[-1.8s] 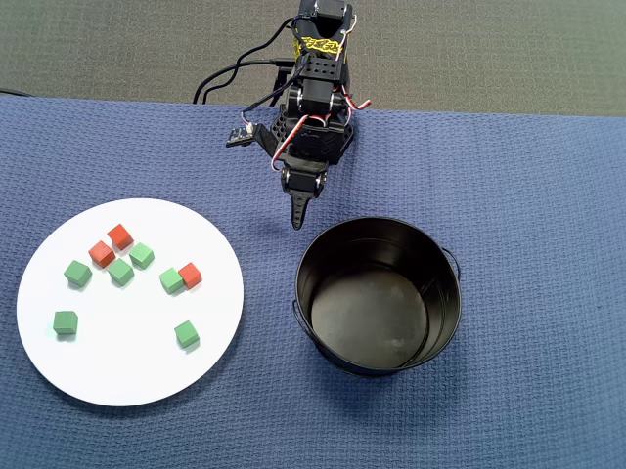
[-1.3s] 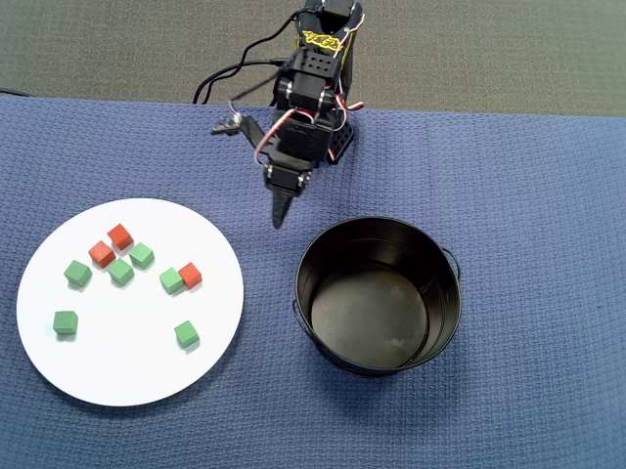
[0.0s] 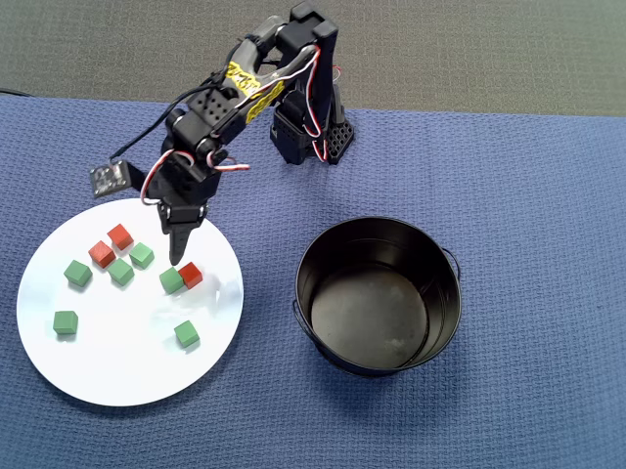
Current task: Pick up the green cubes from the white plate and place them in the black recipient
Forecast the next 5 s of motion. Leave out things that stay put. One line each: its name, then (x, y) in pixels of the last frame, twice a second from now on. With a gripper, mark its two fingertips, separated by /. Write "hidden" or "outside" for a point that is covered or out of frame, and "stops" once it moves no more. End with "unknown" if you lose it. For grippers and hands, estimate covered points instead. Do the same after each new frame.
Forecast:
green cube: (171, 280) (171, 280) (171, 280) (169, 279) (168, 278) (158, 256) (242, 255) (377, 304) (390, 303) stops
gripper: (165, 240)/(170, 257) (151, 253)/(163, 271) (159, 268)/(172, 285) (166, 278)/(178, 293) (163, 281)/(165, 283) (153, 259)/(154, 262) (243, 246)/(245, 248) (365, 278)/(380, 287) (223, 295)/(231, 311) (139, 289)/(156, 307) (152, 303)/(165, 321)

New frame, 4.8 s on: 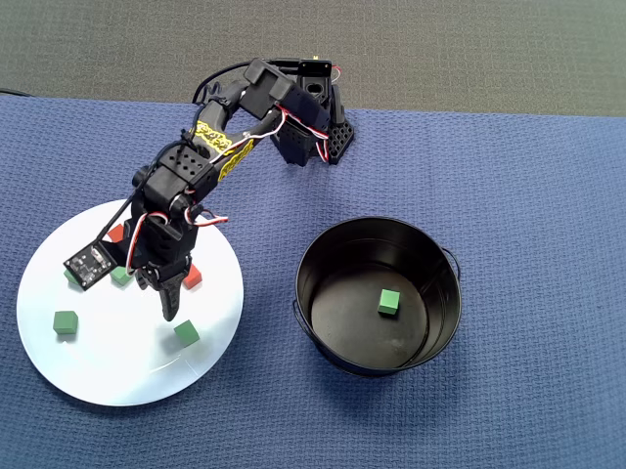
green cube: (389, 302) (389, 302) (389, 302) (389, 302) (389, 302) (389, 302) (389, 302) (389, 302) (386, 286) stops
green cube: (187, 334) (187, 334) (187, 334) (187, 334) (187, 334) (182, 332) (276, 302) (371, 272) (367, 348) stops
gripper: (145, 296)/(160, 313) (164, 311)/(177, 329) (182, 324)/(196, 342) (181, 332)/(195, 350) (183, 333)/(192, 344) (181, 334)/(182, 337) (202, 268)/(203, 271) (371, 275)/(374, 276) (305, 280)/(327, 296) (157, 257)/(160, 262) (149, 248)/(168, 261)

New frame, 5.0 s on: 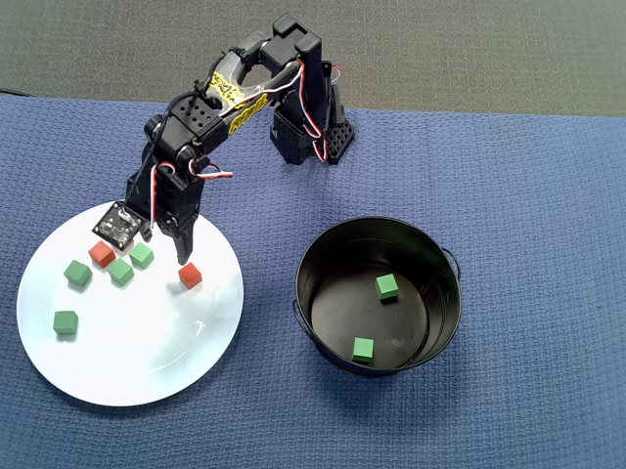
green cube: (142, 255) (142, 255) (142, 255) (142, 255) (142, 255) (142, 255) (137, 253) (133, 249) (163, 242) (248, 262) (355, 302)
gripper: (149, 248)/(168, 261) (136, 248)/(154, 261) (126, 249)/(143, 261) (122, 250)/(144, 266) (121, 254)/(143, 270) (126, 255)/(146, 270) (125, 256)/(132, 261) (124, 260)/(127, 262) (134, 240)/(136, 243) (263, 256)/(264, 258) (383, 274)/(389, 280)

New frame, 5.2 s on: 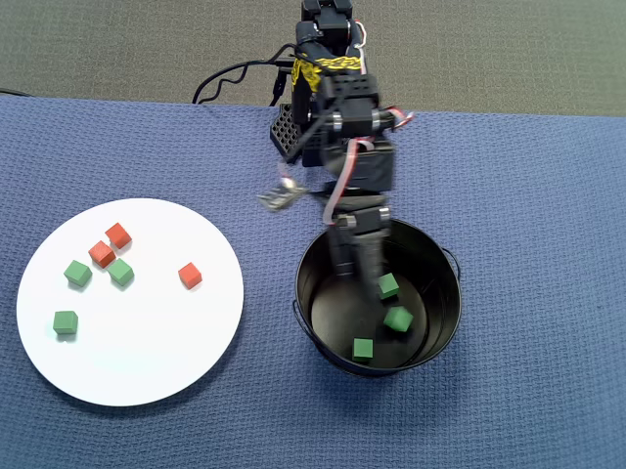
green cube: (120, 272) (120, 272) (120, 272) (120, 272) (120, 272) (120, 272) (120, 272) (120, 272) (116, 268) (112, 259) (176, 246)
gripper: (350, 285)/(368, 299) (177, 266)/(194, 287) (105, 264)/(130, 288) (101, 271)/(132, 301) (112, 268)/(144, 296) (110, 264)/(141, 292) (109, 267)/(139, 294) (105, 272)/(130, 296) (105, 272)/(113, 279) (98, 268)/(100, 270) (161, 245)/(162, 247)

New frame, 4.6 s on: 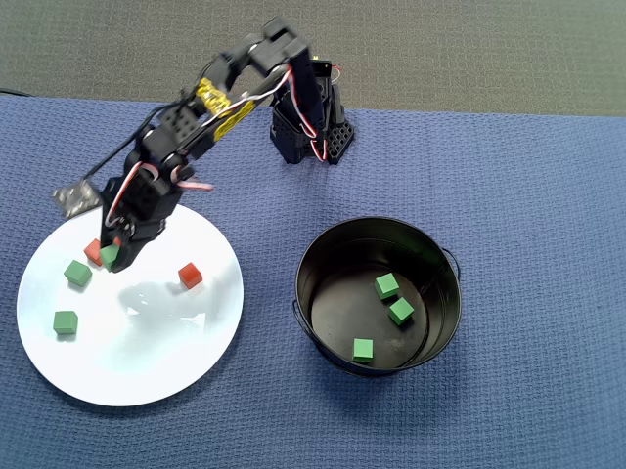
green cube: (111, 257) (192, 243) (352, 250) (371, 313) stops
gripper: (101, 261)/(103, 264) (195, 249)/(195, 251) (350, 252)/(351, 254) (325, 262)/(344, 279) (131, 262)/(158, 285) (78, 250)/(107, 276) (80, 260)/(107, 279) (68, 271)/(96, 288) (60, 267)/(88, 285) (65, 270)/(92, 287) (63, 273)/(87, 289)

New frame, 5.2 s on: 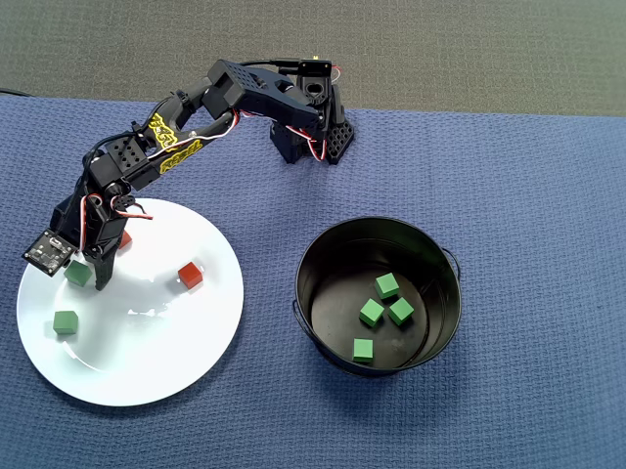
green cube: (363, 350) (363, 350) (363, 350) (363, 350) (363, 350) (362, 350) (357, 351) (352, 352) stops
green cube: (78, 274) (75, 269) (81, 269) (121, 264) (258, 272) (370, 284) (381, 310) (392, 336) (396, 346) stops
gripper: (63, 273)/(82, 286) (65, 273)/(68, 275) (73, 275)/(76, 277) (109, 259)/(111, 262) (279, 274)/(279, 276) (376, 278)/(383, 287) (280, 287)/(306, 311) (87, 285)/(115, 316) (60, 293)/(86, 324) (58, 303)/(81, 331) (56, 312)/(80, 338)

